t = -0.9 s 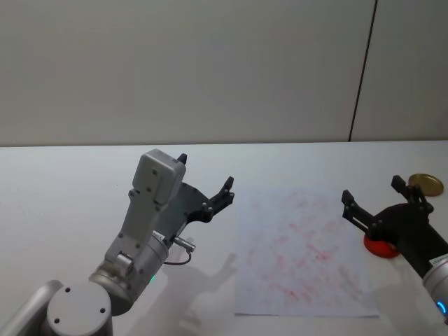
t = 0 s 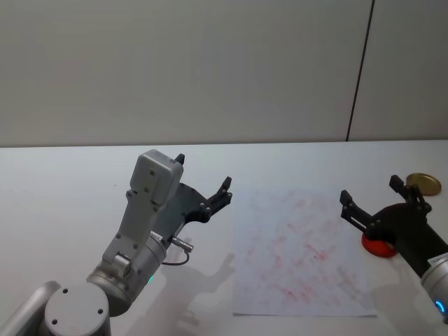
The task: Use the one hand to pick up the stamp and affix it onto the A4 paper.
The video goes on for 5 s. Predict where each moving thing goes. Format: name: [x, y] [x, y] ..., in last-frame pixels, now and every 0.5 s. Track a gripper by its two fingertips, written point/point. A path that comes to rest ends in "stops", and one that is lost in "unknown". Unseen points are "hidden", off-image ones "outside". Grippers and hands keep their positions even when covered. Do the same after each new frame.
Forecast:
wooden block stamp: hidden [393, 233] [393, 233] [393, 233] [392, 233] [389, 230] [384, 221] [359, 213] [323, 224] [307, 243] [304, 249]
robot's right gripper: [344, 196]/[390, 180] [360, 209]/[404, 192] [373, 226]/[414, 210] [372, 235]/[410, 222] [373, 240]/[401, 231] [382, 239]/[393, 235] [381, 231]/[390, 228] [355, 221]/[364, 216] [317, 234]/[324, 228] [303, 256]/[310, 250] [301, 264]/[308, 257]

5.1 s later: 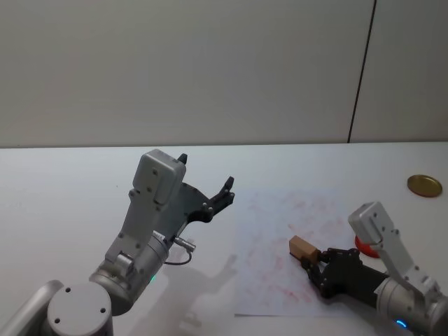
wooden block stamp: [304, 250] [325, 234] [345, 218] [366, 202] [377, 216] [374, 225] [372, 231] [368, 235] stops
round red ink pad: [374, 242] [375, 242] [376, 242] [377, 242] [377, 242] [374, 242] [373, 242] [371, 245] [370, 246] stops
robot's right gripper: [301, 264]/[308, 257] [304, 262]/[310, 255] [329, 221]/[337, 215] [361, 213]/[369, 208] [373, 225]/[381, 221] [370, 237]/[378, 232] [368, 244]/[378, 238] [363, 249]/[387, 234] [360, 241]/[396, 219] [365, 229]/[402, 207] [362, 216]/[400, 194]

